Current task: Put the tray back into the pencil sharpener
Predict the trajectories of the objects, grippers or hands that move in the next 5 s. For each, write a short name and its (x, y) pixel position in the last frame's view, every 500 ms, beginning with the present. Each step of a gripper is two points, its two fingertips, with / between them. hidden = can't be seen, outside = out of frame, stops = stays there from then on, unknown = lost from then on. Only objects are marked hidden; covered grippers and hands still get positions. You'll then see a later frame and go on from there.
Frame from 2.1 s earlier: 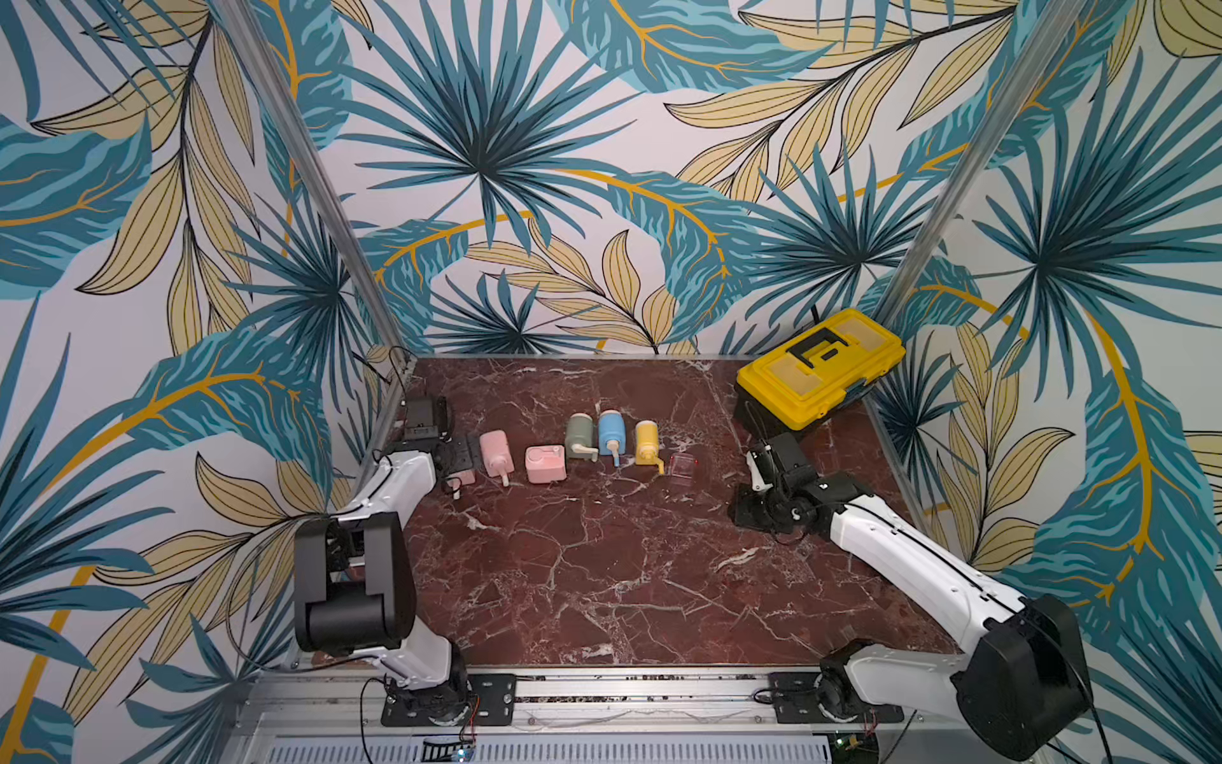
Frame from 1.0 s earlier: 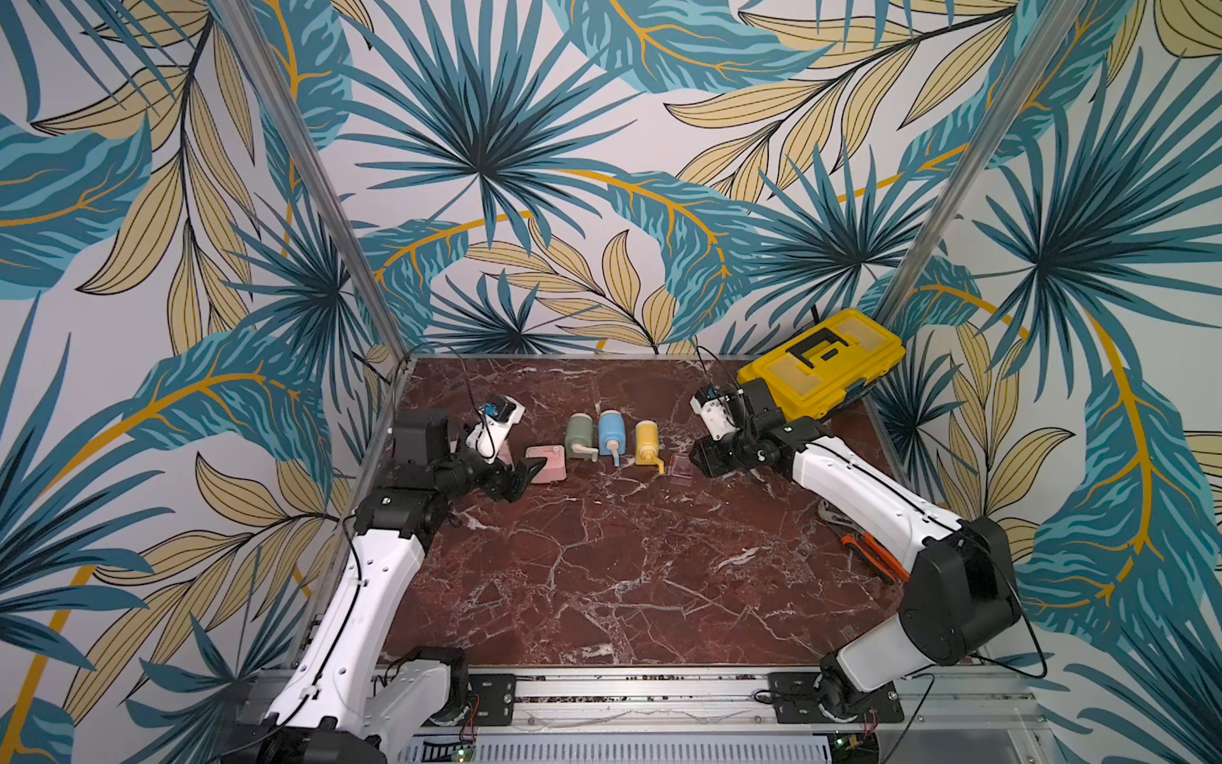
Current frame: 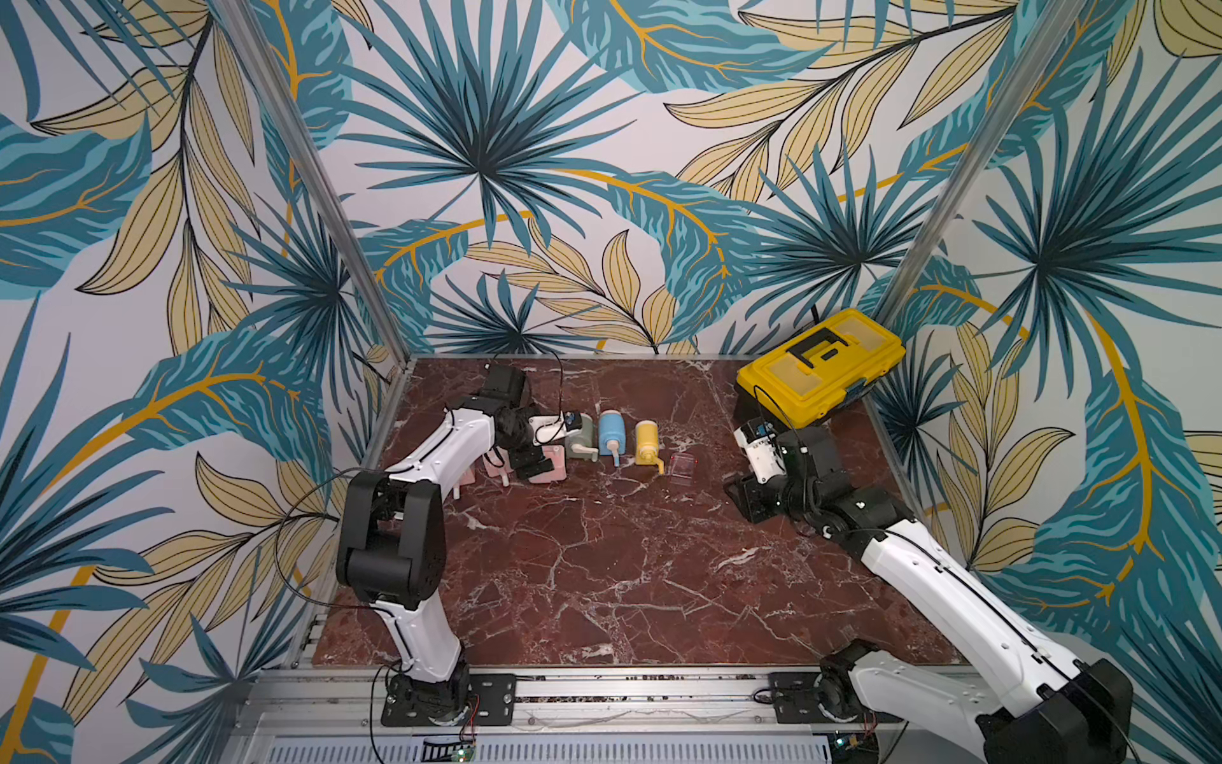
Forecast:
pink pencil sharpener: (546, 462) (546, 462) (546, 462) (550, 457) (580, 463) (628, 518) (638, 525) (632, 520) (615, 524) (598, 528) (591, 529)
robot's left gripper: (541, 429)/(551, 469) (544, 438)/(550, 473) (545, 452)/(548, 477) (546, 452)/(551, 475) (570, 441)/(583, 460) (628, 506)/(630, 519) (636, 515)/(639, 524) (625, 517)/(640, 516) (600, 541)/(622, 521) (584, 542)/(600, 511) (583, 544)/(597, 512)
robot's right gripper: (725, 488)/(743, 481) (726, 491)/(743, 484) (726, 491)/(743, 485) (727, 491)/(744, 485) (722, 487)/(738, 480) (692, 485)/(707, 478) (673, 503)/(688, 500) (673, 511)/(693, 503) (659, 547)/(674, 510) (612, 557)/(626, 515) (592, 556)/(606, 518)

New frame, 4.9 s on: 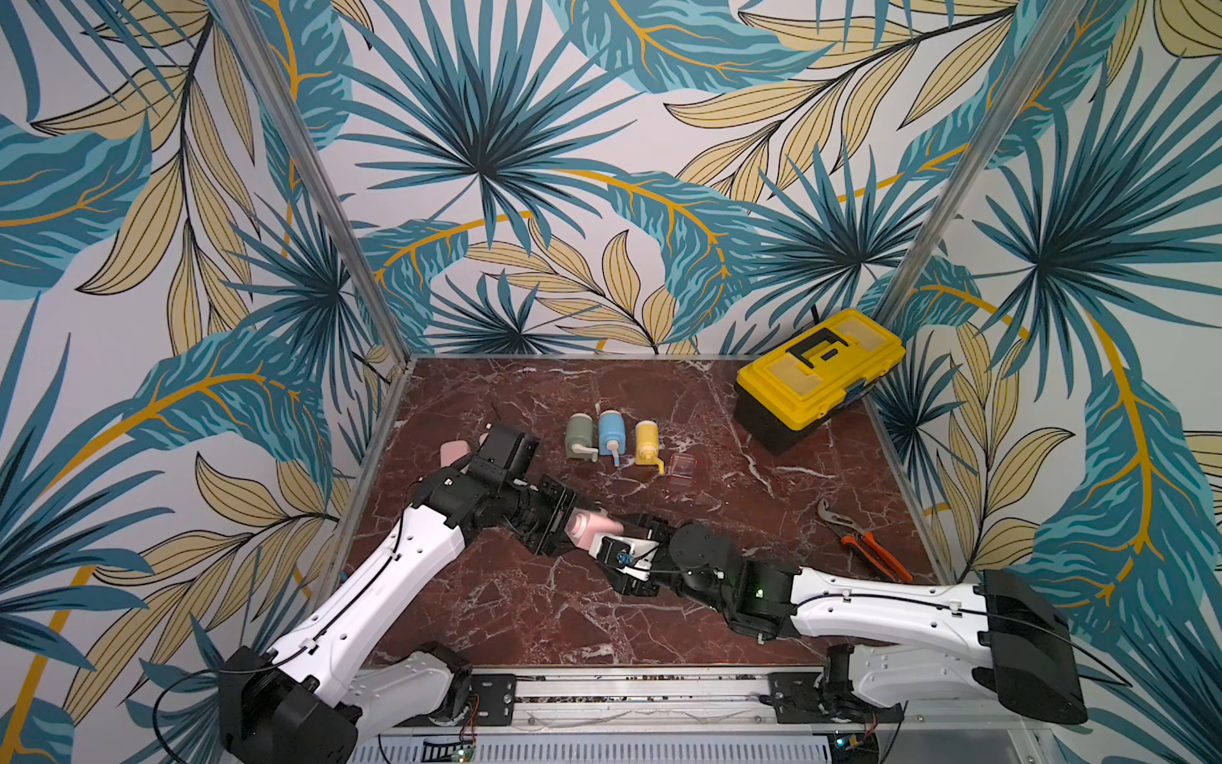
pink pencil sharpener: (592, 529) (586, 531) (586, 533) (633, 535) (647, 553) (626, 554) stops
robot's left gripper: (584, 542)/(598, 510) (580, 545)/(593, 513) (570, 558)/(591, 501) (501, 514)/(539, 474) (523, 461)/(567, 482) (534, 480)/(569, 519) (535, 483)/(568, 527) (537, 488)/(567, 532) (537, 488)/(567, 534) (564, 505)/(583, 551) (606, 516)/(608, 568)
robot's right gripper: (595, 559)/(609, 518) (587, 551)/(599, 518) (588, 555)/(600, 522) (635, 556)/(648, 524) (654, 574)/(661, 542) (636, 569)/(637, 539) (629, 566)/(629, 537) (626, 565)/(625, 536) (622, 566)/(622, 529) (651, 551)/(666, 514) (686, 533)/(712, 503)

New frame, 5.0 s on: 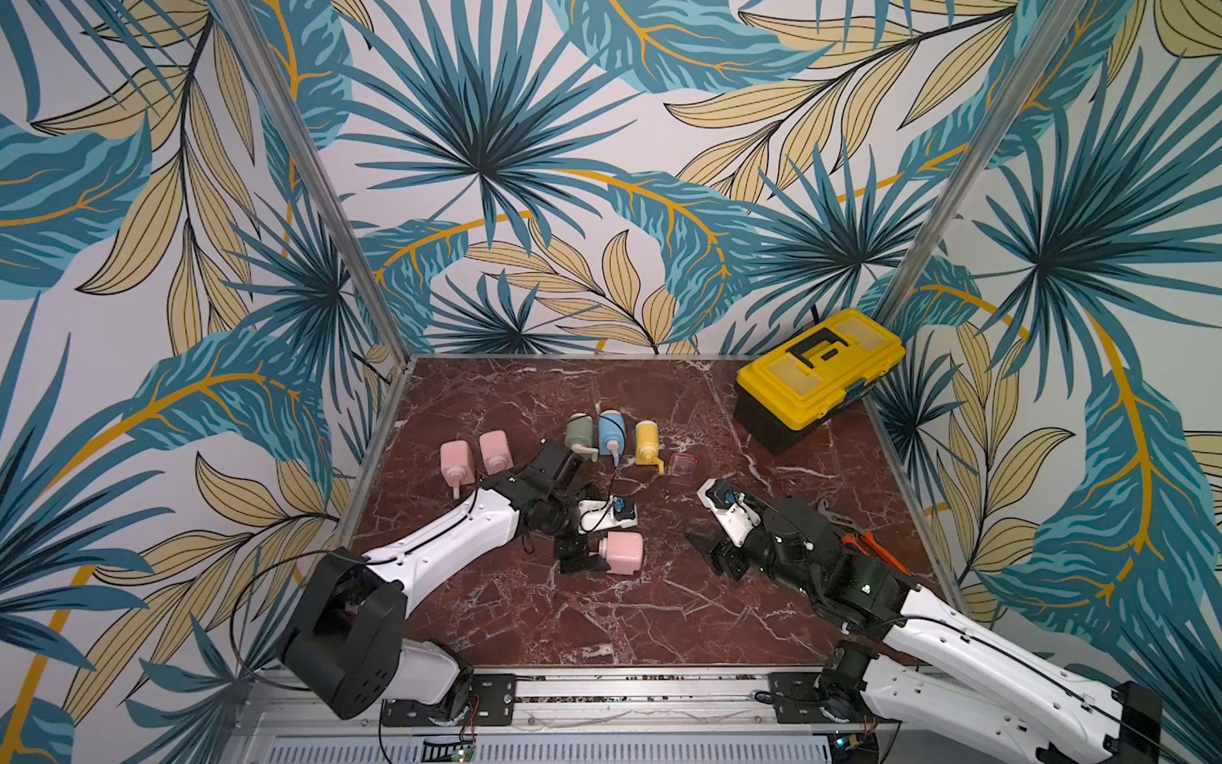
robot's left gripper: (606, 516)/(608, 568) (627, 524)/(621, 574) (620, 537)/(618, 565) (607, 516)/(611, 555) (613, 487)/(621, 534) (584, 463)/(619, 497) (553, 464)/(598, 483) (548, 462)/(594, 479) (547, 463)/(593, 476) (585, 433)/(625, 467) (650, 408)/(672, 459)
robot's right gripper: (686, 533)/(712, 503) (700, 533)/(729, 506) (699, 521)/(730, 504) (704, 475)/(738, 475) (690, 469)/(731, 473) (674, 469)/(712, 478) (670, 460)/(702, 468) (675, 473)/(701, 478) (678, 476)/(699, 480) (680, 456)/(700, 463) (690, 458)/(701, 469)

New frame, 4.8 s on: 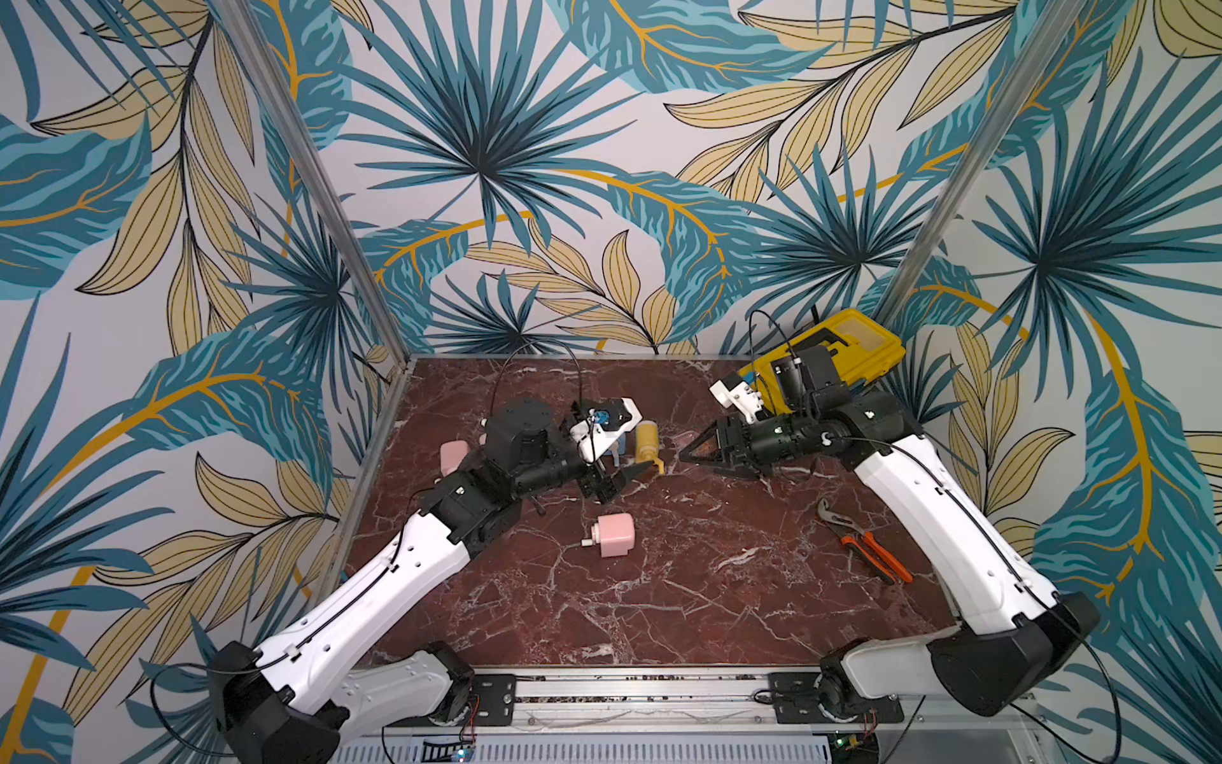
clear pink tray: (676, 449) (683, 443) (685, 441) (684, 441) (684, 451) (685, 464) hidden hidden hidden (682, 558) (682, 558)
robot's left gripper: (623, 413)/(652, 463) (666, 406)/(684, 454) (681, 414)/(692, 451) (687, 429)/(691, 441) (691, 432)/(691, 434) (694, 460)/(695, 462) (692, 533)/(691, 534) (690, 542)/(679, 556) (707, 522)/(694, 549) (649, 473)/(668, 503) (538, 464)/(577, 474)
robot's right gripper: (681, 457)/(697, 466) (691, 455)/(699, 468) (688, 453)/(694, 467) (683, 451)/(687, 465) (682, 436)/(687, 458) (768, 453)/(814, 471) (835, 493)/(895, 512) (836, 495)/(897, 512) (829, 497)/(887, 510) (726, 527)/(759, 517) (687, 549)/(708, 535)

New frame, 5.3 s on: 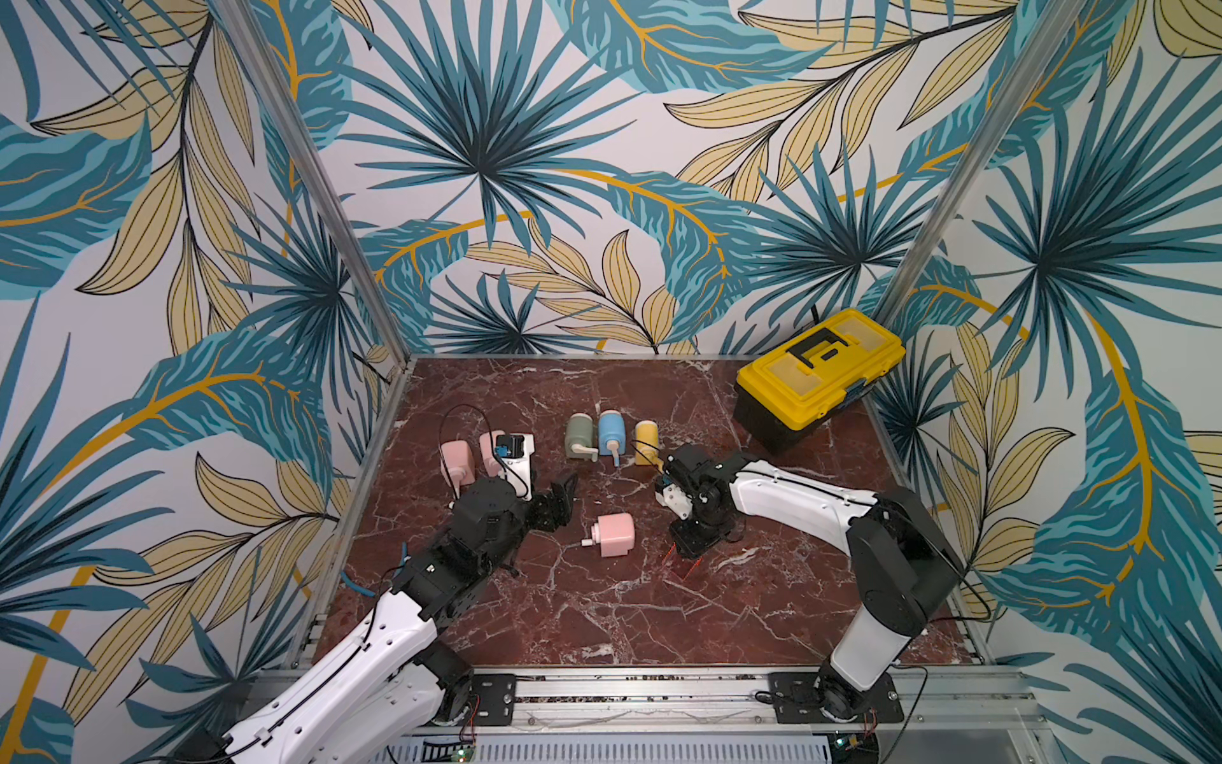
clear pink tray: (682, 558) (682, 558) (682, 548) (679, 539) (666, 531) (657, 533) (649, 531) (640, 531) stops
robot's left gripper: (536, 470)/(575, 474) (536, 472)/(576, 476) (558, 468)/(597, 483) (598, 489)/(619, 531) (602, 508)/(617, 555) (612, 508)/(620, 545) (613, 513)/(618, 546) (614, 519)/(617, 549) stops
robot's right gripper: (681, 555)/(697, 544) (684, 551)/(690, 547) (699, 553)/(699, 553) (687, 550)/(691, 550) (670, 544)/(682, 544) (664, 544)/(674, 545) (659, 542)/(666, 542) (649, 540)/(656, 541) (649, 537)/(654, 537) (637, 535)/(646, 537) (660, 535)/(665, 537)

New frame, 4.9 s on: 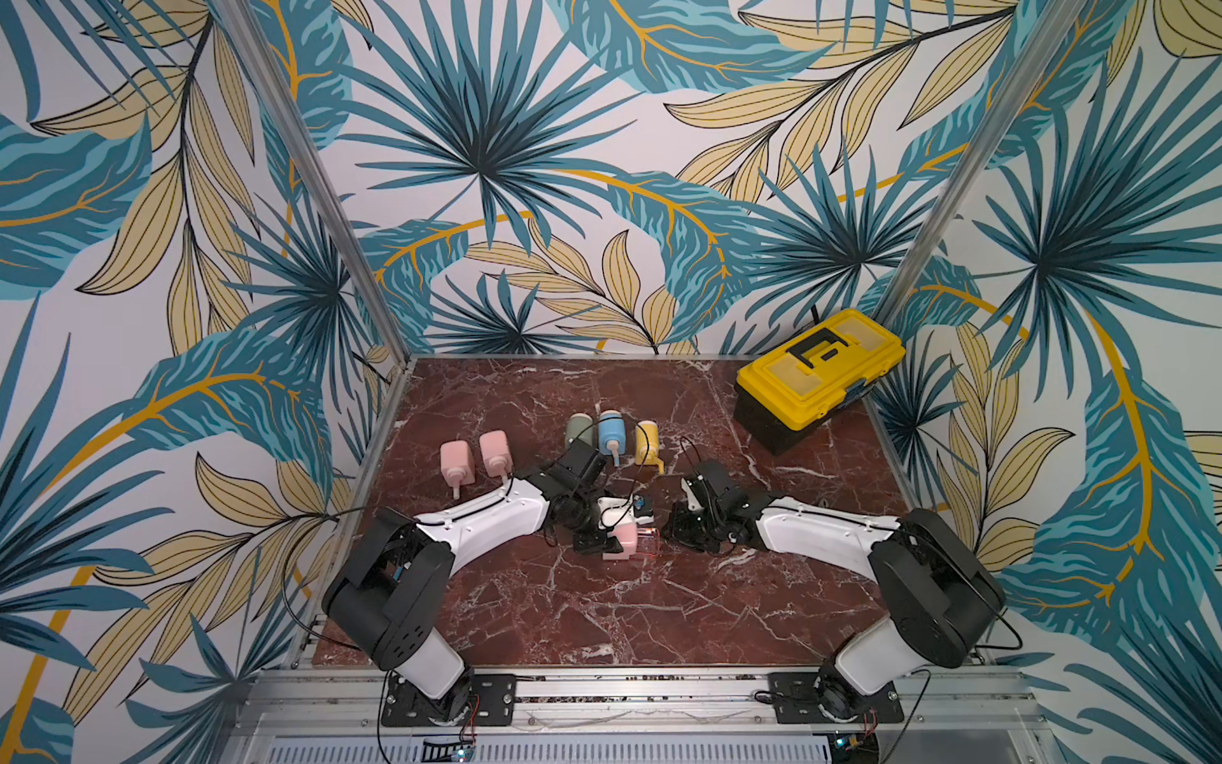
pink pencil sharpener: (617, 537) (617, 537) (617, 537) (615, 518) (545, 494) (531, 463) (540, 449) stops
robot's left gripper: (619, 523)/(620, 551) (619, 523)/(621, 551) (619, 523)/(621, 551) (607, 501)/(621, 527) (517, 486)/(547, 484) (516, 453)/(542, 448) (527, 444)/(552, 441) (509, 443)/(548, 436) (460, 498)/(505, 490) (456, 480)/(501, 479) (468, 466)/(509, 469)
robot's right gripper: (661, 534)/(669, 537) (639, 534)/(643, 536) (636, 530)/(640, 532) (707, 506)/(714, 510) (721, 518)/(729, 522) (719, 516)/(727, 519) (717, 511)/(725, 514) (727, 504)/(738, 507) (790, 483)/(823, 492) (776, 456)/(812, 460) (772, 454)/(814, 458)

